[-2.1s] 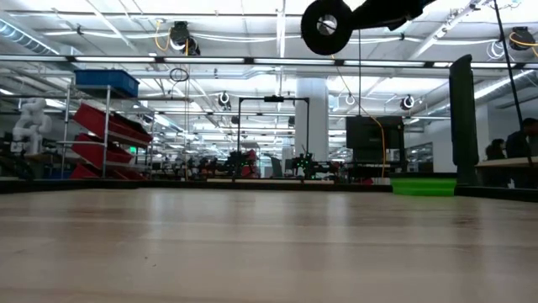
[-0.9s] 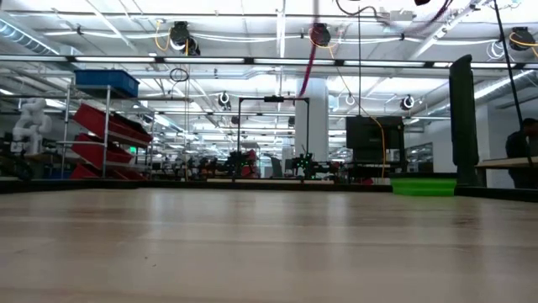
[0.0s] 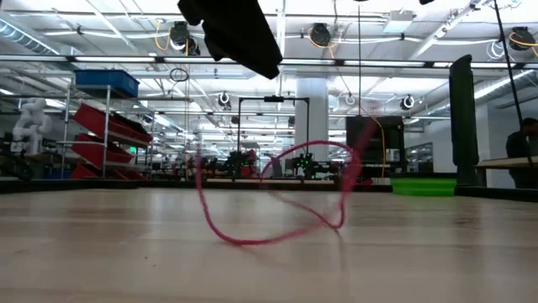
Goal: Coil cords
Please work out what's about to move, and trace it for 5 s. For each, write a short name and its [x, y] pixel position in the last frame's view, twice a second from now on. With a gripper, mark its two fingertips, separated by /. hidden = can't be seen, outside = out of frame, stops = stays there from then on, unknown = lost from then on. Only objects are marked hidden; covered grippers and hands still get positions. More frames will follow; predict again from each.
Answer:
red cord: [294, 180] [245, 178] [255, 176] stops
robot's left gripper: [273, 77]/[274, 64] [257, 84]/[258, 84] [264, 50]/[267, 45] [339, 22]/[352, 9] [354, 41]/[369, 28] [351, 46]/[366, 34] [351, 46]/[366, 34] [351, 48]/[365, 36] [350, 51]/[360, 43] [368, 52]/[378, 45] [378, 66]/[380, 64]

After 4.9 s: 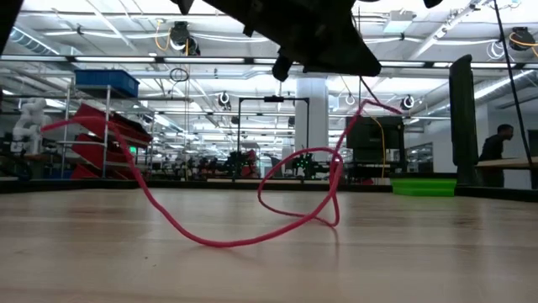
red cord: [258, 176] [261, 175] [268, 173] [264, 173] [262, 174] [257, 175] [258, 174] [259, 173] [261, 172] [297, 172] [334, 173]
black spool: [368, 0] [369, 0] [370, 1] [370, 1] [370, 1] [370, 1] [363, 3] [356, 6] [349, 8] [344, 6] [339, 4]
robot's left gripper: [377, 70]/[379, 69] [376, 67]/[387, 60] [376, 58]/[390, 46] [360, 58]/[372, 47] [362, 57]/[364, 55] [349, 55]/[349, 55] [306, 14]/[306, 14] outside outside outside outside
robot's right gripper: outside outside outside outside outside outside outside outside [365, 8]/[365, 8] [354, 6]/[354, 6] [353, 4]/[353, 4]

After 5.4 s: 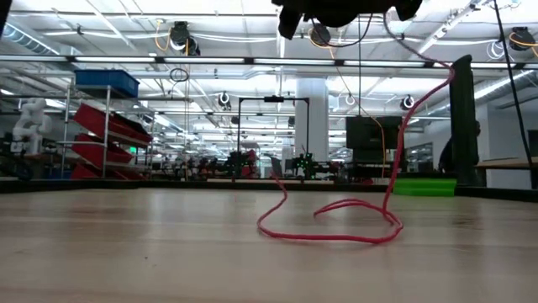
red cord: [363, 173] [337, 190] [319, 190] [318, 188] [318, 188] [318, 188] [318, 188] [318, 188] [318, 188] [317, 187] [314, 182]
robot's left gripper: [388, 10]/[388, 10] [301, 127]/[301, 127] [264, 147]/[266, 148] [224, 109]/[226, 107] [292, 59]/[298, 53] [294, 66]/[306, 55] [294, 81]/[305, 77] [297, 79]/[302, 78] [297, 80]/[301, 78] [283, 84]/[284, 84] [252, 27]/[252, 27]

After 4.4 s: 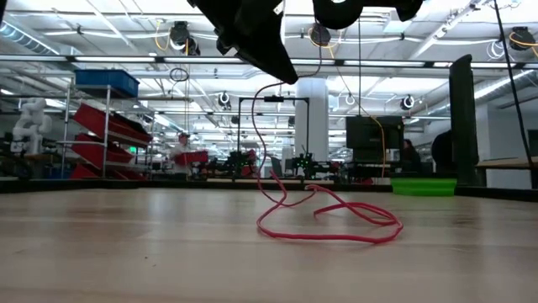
red cord: [318, 188] [315, 183] [328, 186] [338, 179] [375, 170] [380, 194] [350, 185] [337, 178] stops
black spool: [338, 3] [338, 3] [338, 3] [338, 3] [338, 3] [336, 2] [343, 2] hidden [377, 1] stops
robot's left gripper: [291, 83]/[291, 83] [255, 45]/[255, 45] outside outside outside [373, 29]/[373, 29] [283, 124]/[284, 123] [275, 117]/[277, 111] [262, 101]/[265, 96] [315, 36]/[322, 25] [339, 22]/outside
robot's right gripper: [354, 4]/[354, 4] [354, 4]/[354, 4] [354, 4]/[354, 4] [354, 4]/[354, 4] [354, 4]/[354, 4] outside outside outside stops

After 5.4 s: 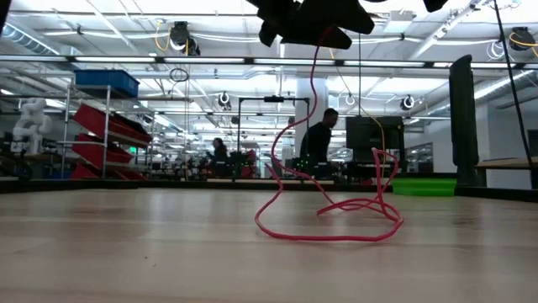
red cord: [336, 177] [336, 177] [333, 179] [320, 184] [318, 179] [316, 173] [315, 172] [318, 183] [320, 195] [327, 184] [330, 180]
black spool: [376, 0] [376, 0] [376, 0] [372, 1] [353, 4] [333, 7] [320, 9] [332, 5] [345, 0] hidden hidden
robot's left gripper: [350, 45]/[371, 31] [351, 36]/[371, 22] [354, 32]/[354, 31] outside outside outside outside [414, 2]/[414, 2] [331, 86]/[332, 83] [275, 51]/[273, 43] [240, 18]/[237, 7]
robot's right gripper: outside outside outside outside outside [340, 12]/[340, 12] [337, 5]/[337, 5] outside outside outside outside

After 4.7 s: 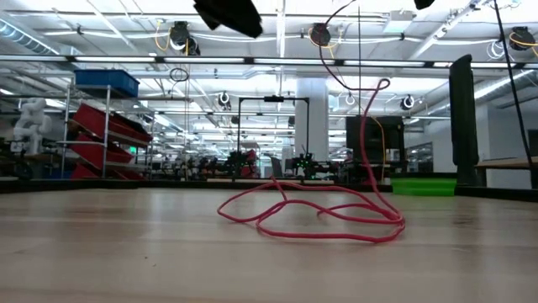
red cord: [330, 180] [330, 180] [329, 180] [328, 180] [328, 180] [328, 180] [325, 182] [322, 184] [318, 186] [315, 183] [320, 174]
robot's left gripper: [256, 32]/[253, 22] [244, 21]/[243, 13] outside [326, 15]/[333, 9] [322, 19]/[338, 8] [325, 34]/[343, 26] [330, 35]/[340, 31] [330, 30]/[333, 29] outside outside outside

